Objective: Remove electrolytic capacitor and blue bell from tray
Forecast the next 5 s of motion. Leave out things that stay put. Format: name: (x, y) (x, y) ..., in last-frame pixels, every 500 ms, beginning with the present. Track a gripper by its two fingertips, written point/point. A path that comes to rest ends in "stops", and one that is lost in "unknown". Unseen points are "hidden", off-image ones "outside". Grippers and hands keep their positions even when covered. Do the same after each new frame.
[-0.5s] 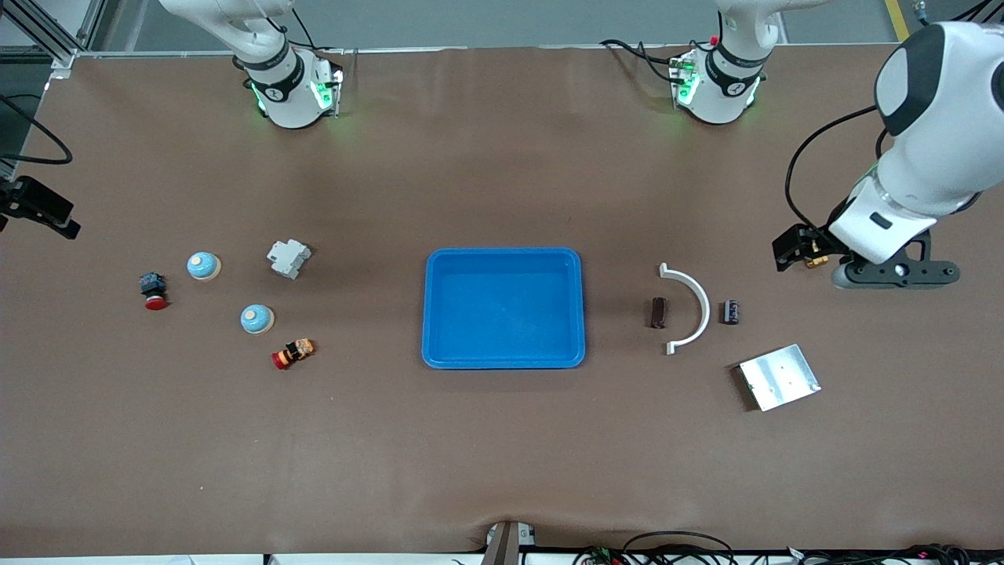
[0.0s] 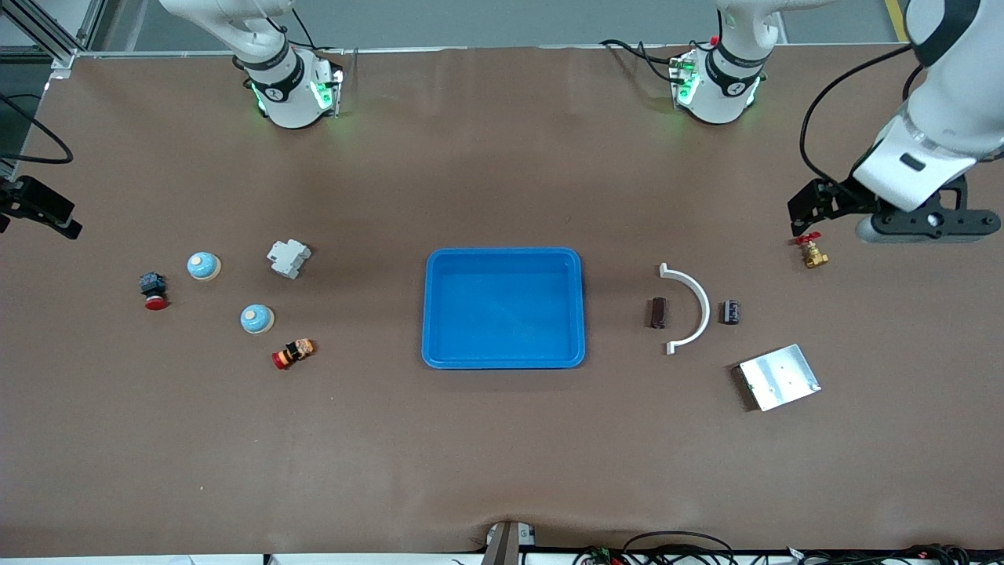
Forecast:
robot's left gripper: (796, 231)/(860, 231) (816, 217)/(881, 218) (828, 209)/(895, 210) (825, 211)/(893, 213) (828, 212)/(896, 213) (828, 214)/(895, 215) (825, 214)/(892, 216) (824, 209)/(892, 210) (817, 205)/(884, 207) (808, 203)/(875, 206) (807, 203)/(874, 206)

